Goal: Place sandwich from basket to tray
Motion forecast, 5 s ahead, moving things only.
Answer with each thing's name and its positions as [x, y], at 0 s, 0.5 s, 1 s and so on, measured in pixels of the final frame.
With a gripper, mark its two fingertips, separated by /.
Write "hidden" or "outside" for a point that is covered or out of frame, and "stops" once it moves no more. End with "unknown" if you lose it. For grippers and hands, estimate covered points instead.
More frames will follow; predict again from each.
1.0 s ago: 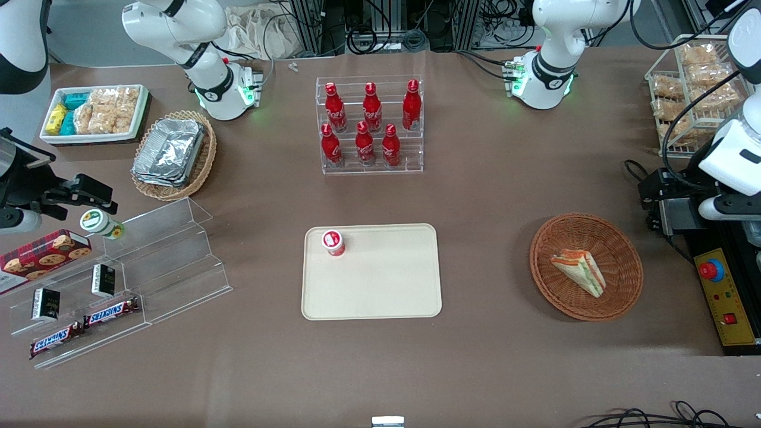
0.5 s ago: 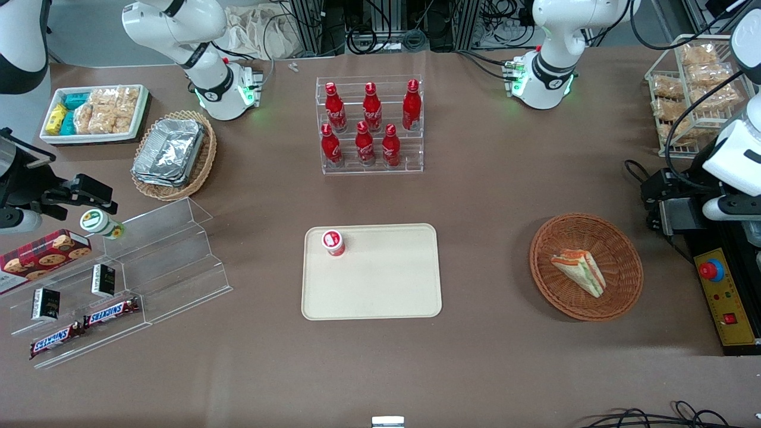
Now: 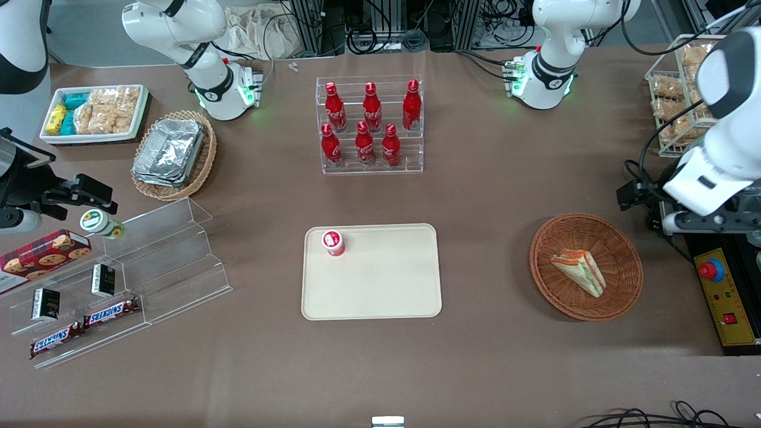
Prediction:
wrapped triangular sandwich: [579, 271] [579, 271] [579, 271] [579, 271] [580, 269] [587, 251] [595, 233] [578, 225] [519, 237] [460, 249] [425, 258]
gripper: [621, 208]/[668, 208] [590, 231]/[629, 230] [583, 253]/[616, 245] [580, 271]/[604, 251] [571, 277]/[592, 256] [574, 273]/[584, 263] [591, 252]/[596, 246] [581, 215]/[587, 211] [523, 216]/[530, 214] [454, 233]/[461, 233] [416, 248]/[422, 249]

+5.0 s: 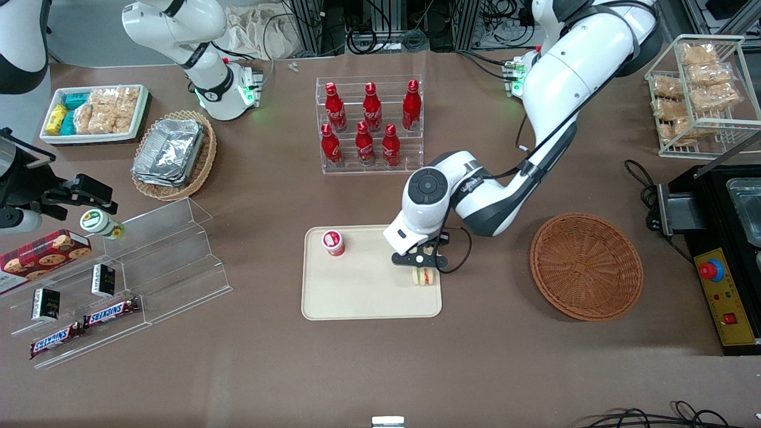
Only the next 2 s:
gripper: [416, 249]/[422, 249] [420, 255]/[426, 255] [411, 255]/[436, 255] [452, 233]/[491, 236] [551, 208]/[599, 208]

